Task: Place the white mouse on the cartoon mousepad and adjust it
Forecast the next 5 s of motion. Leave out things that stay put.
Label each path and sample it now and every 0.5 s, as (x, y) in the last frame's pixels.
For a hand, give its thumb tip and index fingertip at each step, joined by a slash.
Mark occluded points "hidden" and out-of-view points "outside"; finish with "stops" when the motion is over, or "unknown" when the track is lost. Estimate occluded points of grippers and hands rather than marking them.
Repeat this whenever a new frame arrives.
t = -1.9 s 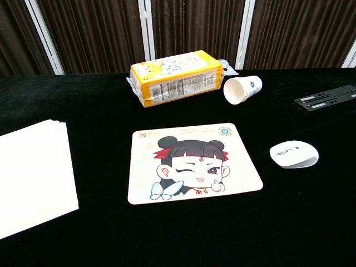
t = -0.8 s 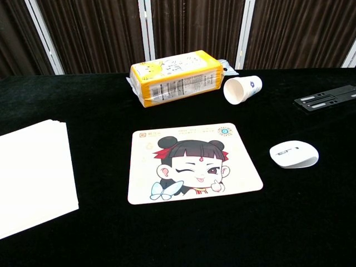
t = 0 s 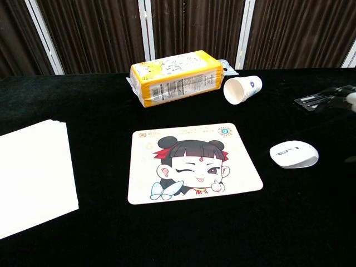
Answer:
white computer mouse: (294, 155) (294, 155) (294, 155) (294, 156) (278, 141) (254, 133) (213, 142) (196, 152) (193, 161) (191, 164) (191, 164)
right robot hand: (346, 161)/(316, 111) (319, 167)/(297, 129) (310, 169)/(290, 135) (302, 169)/(287, 141) (284, 154)/(271, 127) (259, 147)/(253, 119) (219, 157)/(215, 128) (203, 166)/(198, 135) (201, 169)/(193, 129) (219, 160)/(207, 115) (297, 142)/(277, 90)

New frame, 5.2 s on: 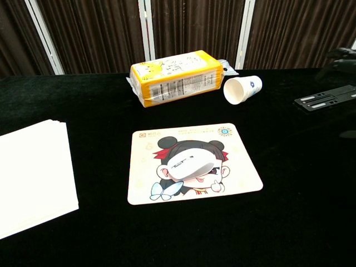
white computer mouse: (191, 164) (191, 164) (191, 164) (191, 164) (191, 164) (191, 163) (192, 158) (191, 153) (190, 149) (190, 147) (191, 145)
cartoon mousepad: (192, 163) (192, 163) (192, 163) (192, 163) (192, 163) (192, 163) (192, 162) (191, 157) stops
left robot hand: outside outside (89, 146)/(112, 94) (146, 161)/(168, 109) (176, 176)/(194, 123) (189, 182)/(205, 128) (186, 176)/(201, 122) (185, 170)/(198, 117) (178, 161)/(191, 111) (174, 154)/(186, 106) (172, 146)/(183, 99)

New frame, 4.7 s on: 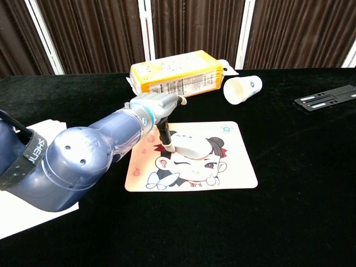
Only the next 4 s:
white computer mouse: (190, 146) (191, 145) (195, 142) (199, 141) (203, 141) stops
left robot hand: (173, 151)/(185, 103) (171, 144)/(182, 97) (175, 139)/(187, 93) (180, 137)/(193, 91) (187, 132)/(199, 86) (180, 122)/(190, 75) (133, 98)/(149, 44) outside outside

